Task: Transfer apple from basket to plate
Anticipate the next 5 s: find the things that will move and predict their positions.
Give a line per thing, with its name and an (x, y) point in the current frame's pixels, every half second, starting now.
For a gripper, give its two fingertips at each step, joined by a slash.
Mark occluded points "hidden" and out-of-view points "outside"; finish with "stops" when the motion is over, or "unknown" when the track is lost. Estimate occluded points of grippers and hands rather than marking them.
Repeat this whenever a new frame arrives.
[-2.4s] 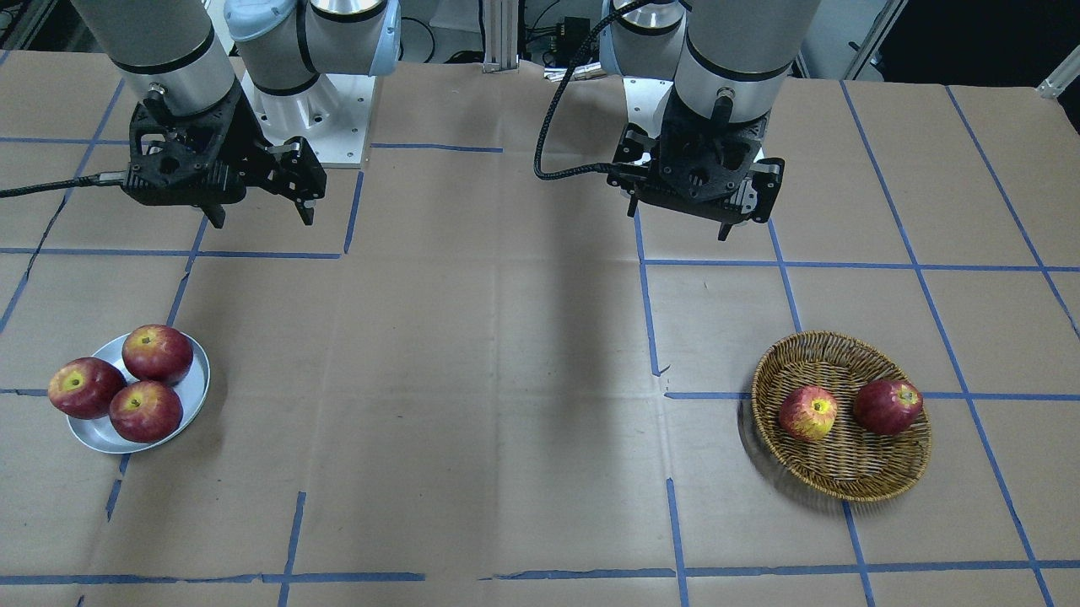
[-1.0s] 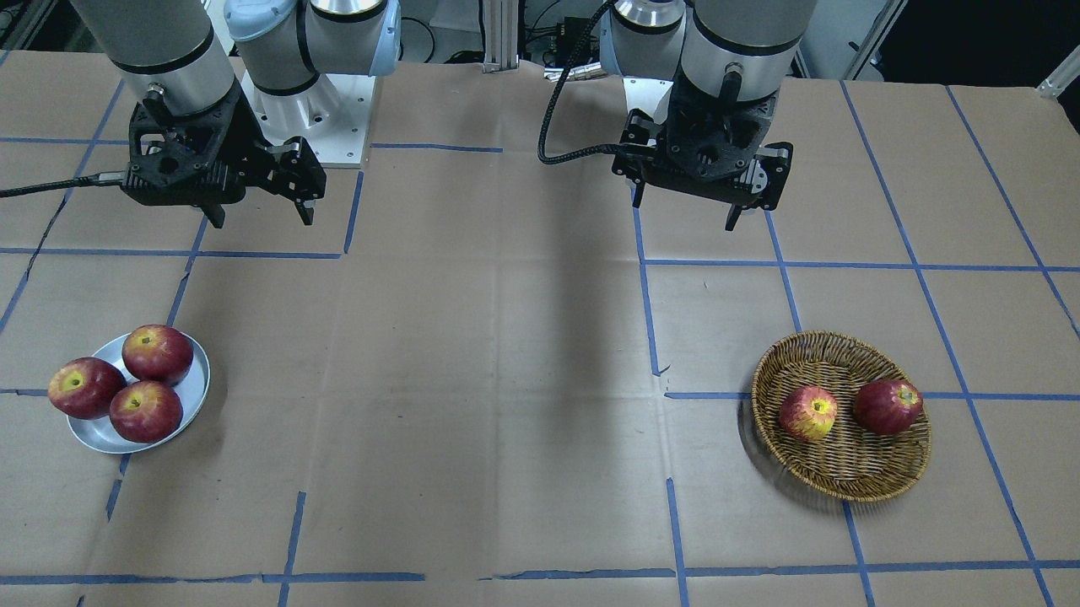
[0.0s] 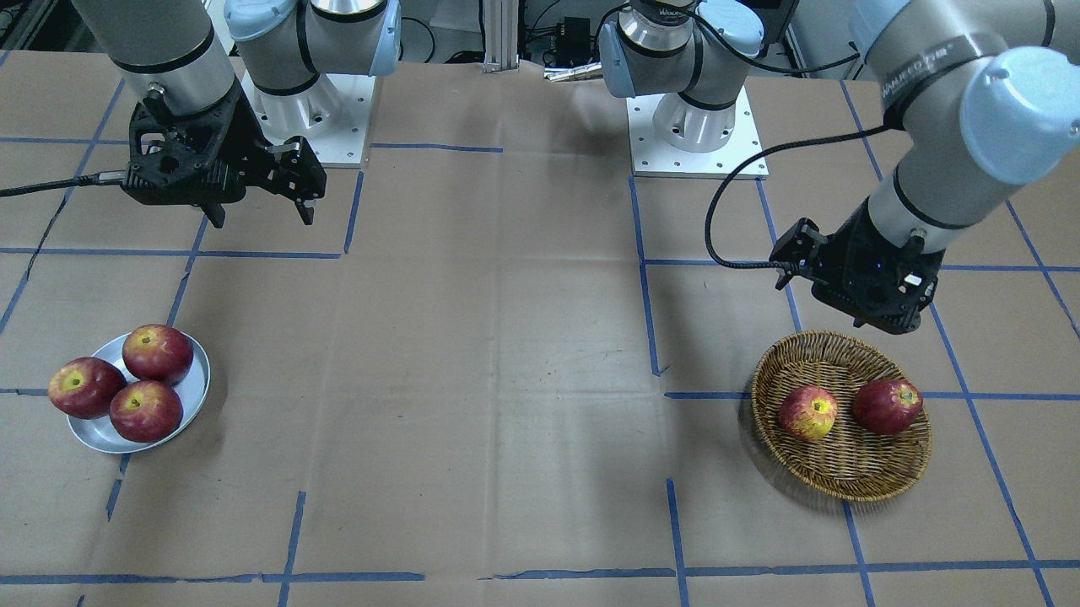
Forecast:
red-yellow apple: (808, 411) (808, 411) (808, 411) (807, 410) (805, 409) (803, 408) hidden hidden (494, 405) stops
robot's left gripper: (851, 320)/(781, 287) (859, 393)/(796, 364) (845, 421)/(786, 395) (830, 431)/(785, 411) (827, 427)/(794, 412) (761, 407)/(724, 394) (589, 387)/(552, 379) (517, 405)/(483, 400) (513, 413)/(480, 409) (524, 409)/(469, 403) (574, 353)/(503, 345)

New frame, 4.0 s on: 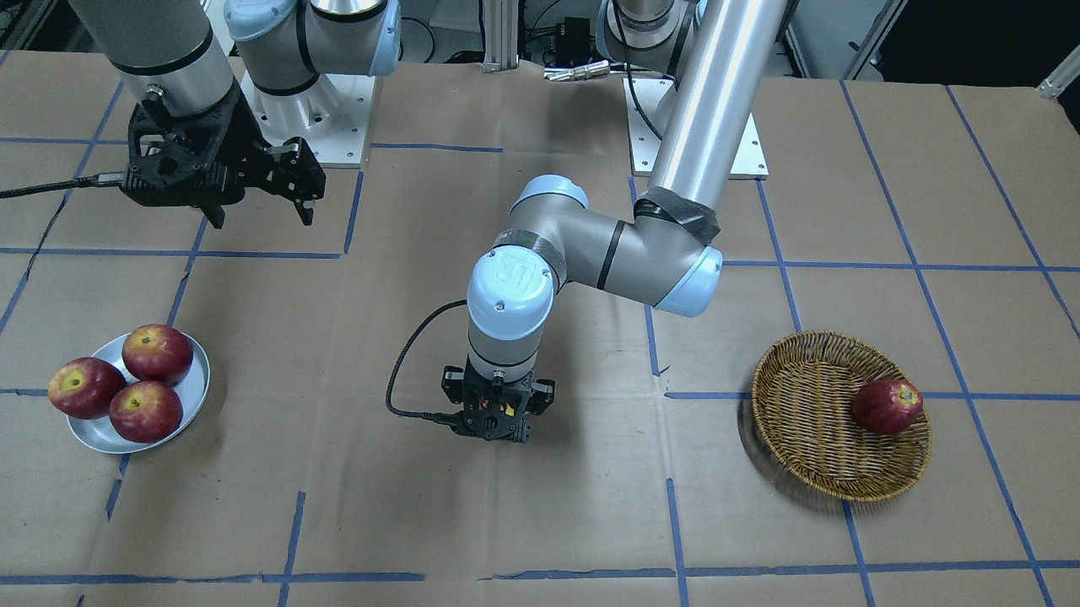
red-yellow apple: (494, 405) (494, 405) (494, 405) (494, 405) (494, 405) (494, 405) (494, 405) (483, 403) (467, 400) (451, 397) (334, 383)
robot's left gripper: (513, 413)/(480, 409) (524, 409)/(469, 403) (574, 353)/(503, 345) (680, 208)/(602, 193) (708, 188)/(631, 169) (716, 202)/(640, 185) (716, 205)/(640, 187) (718, 204)/(642, 186) (720, 202)/(644, 185) (731, 203)/(653, 187) (732, 203)/(655, 187)
robot's right gripper: (308, 221)/(227, 223) (308, 221)/(227, 224) (308, 221)/(227, 223) (315, 221)/(234, 222) (404, 266)/(327, 267) (496, 324)/(428, 324) (525, 372)/(462, 371) (527, 398)/(467, 397) (517, 409)/(475, 408) (481, 400)/(444, 398) (316, 364)/(274, 364)

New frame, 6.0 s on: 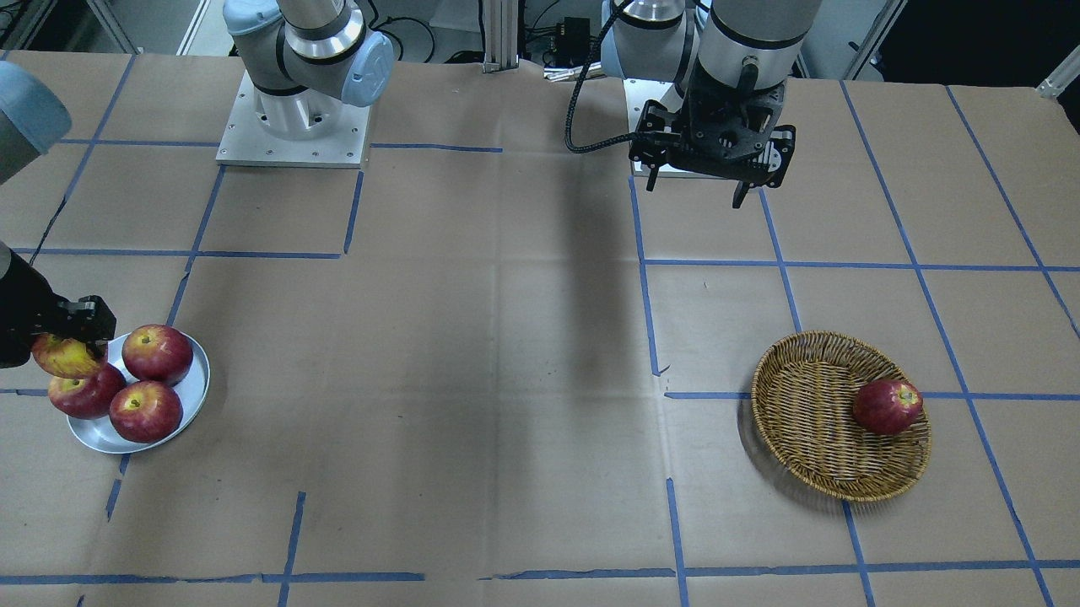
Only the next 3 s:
red-yellow apple: (67, 352) (84, 363) (97, 370) (100, 367) stops
robot's right gripper: (104, 350)/(62, 355) (115, 363)/(74, 368) (132, 366)/(83, 374) (123, 341)/(46, 352) (166, 277)/(81, 287) (272, 224)/(189, 222) (304, 217)/(222, 217)

